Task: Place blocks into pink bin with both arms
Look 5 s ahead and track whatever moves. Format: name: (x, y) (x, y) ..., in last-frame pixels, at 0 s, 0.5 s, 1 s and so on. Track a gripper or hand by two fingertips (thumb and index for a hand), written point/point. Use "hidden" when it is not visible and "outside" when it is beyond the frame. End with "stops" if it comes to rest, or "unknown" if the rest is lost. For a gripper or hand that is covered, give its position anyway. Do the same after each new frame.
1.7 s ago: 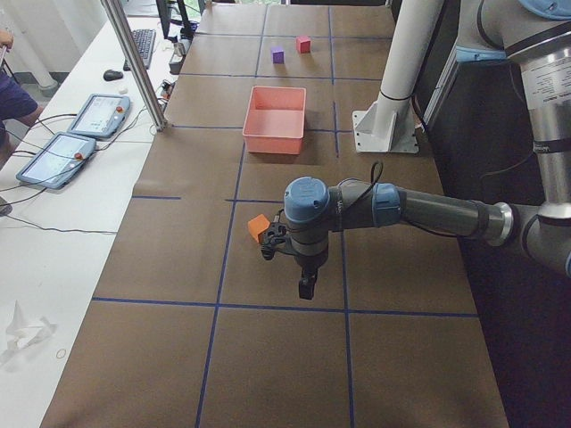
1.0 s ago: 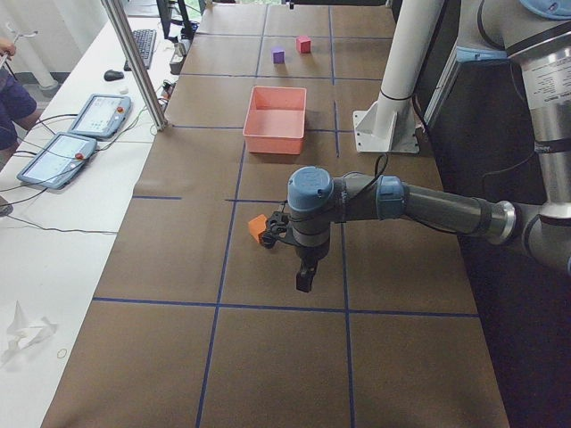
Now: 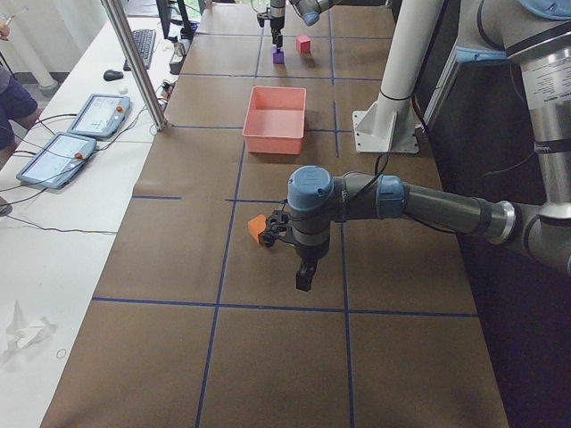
purple block: (277, 55) (277, 55) (277, 59) (276, 71) (274, 83) (280, 96) (292, 109) stops
bystander's left hand (as seen): (6, 29)/(8, 35) (9, 43)/(10, 49) (12, 54)/(13, 60) (17, 56)/(19, 62) (21, 59)/(25, 65) (25, 59)/(30, 65) (27, 56)/(33, 64) (23, 61)/(28, 69) (18, 67)/(22, 75) (15, 71)/(18, 79) (16, 71)/(19, 80)
robot's left gripper: (307, 287)/(318, 257) (307, 287)/(318, 257) (306, 286)/(317, 256) (288, 274)/(302, 246) (272, 261)/(288, 234) (268, 244)/(281, 218) (254, 236)/(270, 213) (243, 235)/(257, 213) (244, 232)/(261, 214) (252, 230)/(270, 214) (252, 234)/(269, 218)
robot's right gripper: (278, 52)/(275, 44) (281, 58)/(277, 50) (278, 58)/(275, 53) (266, 67)/(265, 62) (267, 84)/(269, 78) (285, 105)/(288, 98) (283, 102)/(287, 91) (276, 82)/(278, 72) (276, 77)/(277, 67) stops

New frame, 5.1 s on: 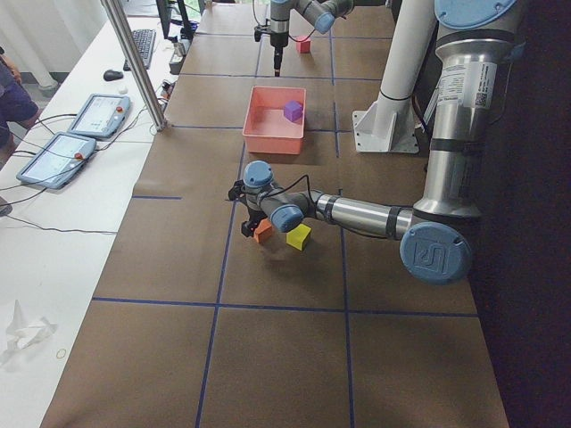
orange block: (261, 230) (262, 230) (257, 208) (249, 174) (257, 150) (276, 132) (288, 125) (294, 127) (294, 127) (294, 127) hidden
bystander's left hand (as seen): (16, 71)/(20, 80) (17, 70)/(20, 78) (18, 68)/(21, 76) (18, 66)/(22, 75) (21, 47)/(24, 55) (25, 17)/(27, 24) (29, 3)/(32, 9) (30, 9)/(36, 15) (22, 42)/(28, 48) (15, 76)/(19, 82) (14, 91)/(18, 97)
robot's left gripper: (252, 235)/(269, 218) (255, 237)/(270, 221) (257, 230)/(267, 220) (246, 191)/(254, 180) (258, 142)/(260, 131) (275, 118)/(275, 108) (276, 116)/(276, 100) (276, 115)/(276, 99) (276, 115)/(276, 99) (277, 116)/(276, 100) (278, 123)/(280, 107)
robot's right gripper: (277, 76)/(279, 66) (278, 76)/(279, 66) (278, 74)/(278, 64) (278, 60)/(277, 51) (282, 40)/(277, 31) (293, 28)/(287, 19) (301, 32)/(295, 24) (307, 40)/(301, 32) (309, 45)/(303, 37) (306, 49)/(301, 44) (302, 49)/(297, 44)

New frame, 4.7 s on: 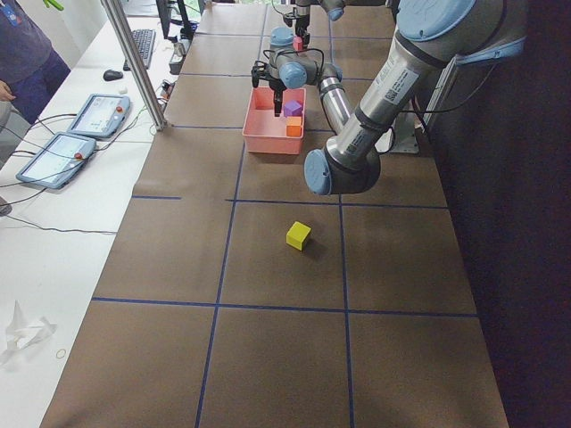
red block: (302, 44) (294, 54) (287, 64) (280, 74) (276, 92) (273, 106) stops
yellow block: (299, 235) (299, 235) (299, 235) (299, 235) (299, 235) (299, 235) (299, 235) (299, 235) (299, 234) (298, 225) (292, 202)
bystander's left hand (as seen): (11, 92)/(14, 98) (18, 89)/(22, 95) (25, 87)/(29, 92) (32, 84)/(37, 89) outside outside outside outside outside outside outside
robot's left gripper: (277, 117)/(277, 101) (274, 132)/(279, 116) (259, 154)/(271, 138) (255, 190)/(271, 173) (271, 216)/(285, 197) (284, 232)/(296, 213) (290, 238)/(301, 219) (295, 245)/(306, 226) (298, 247)/(307, 230) (300, 240)/(307, 228) (291, 218)/(298, 205)
robot's right gripper: (304, 49)/(300, 44) (296, 51)/(293, 46) (286, 58)/(284, 52) (282, 80)/(283, 74) (279, 99)/(281, 88) (280, 100)/(282, 88) (282, 99)/(283, 87) (282, 98)/(284, 87) (282, 98)/(284, 87) (283, 97)/(285, 86) (281, 94)/(283, 83)

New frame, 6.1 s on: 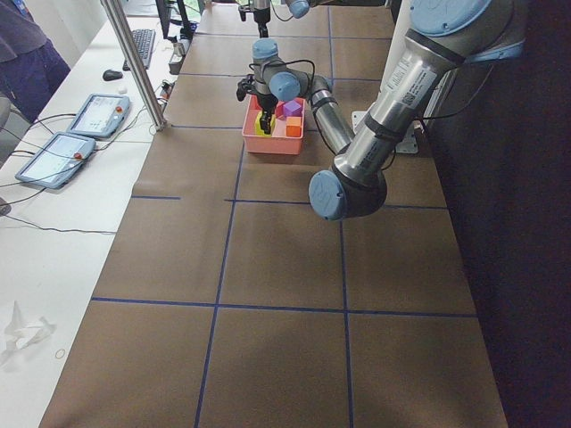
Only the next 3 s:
robot's left gripper: (268, 134)/(272, 124) (269, 114)/(272, 102) (267, 123)/(272, 108) (248, 155)/(259, 140) (232, 214)/(245, 194) (256, 277)/(266, 248) (275, 303)/(282, 271)
robot's right gripper: (266, 50)/(263, 41) (270, 28)/(265, 20) (281, 8)/(274, 1) outside stops

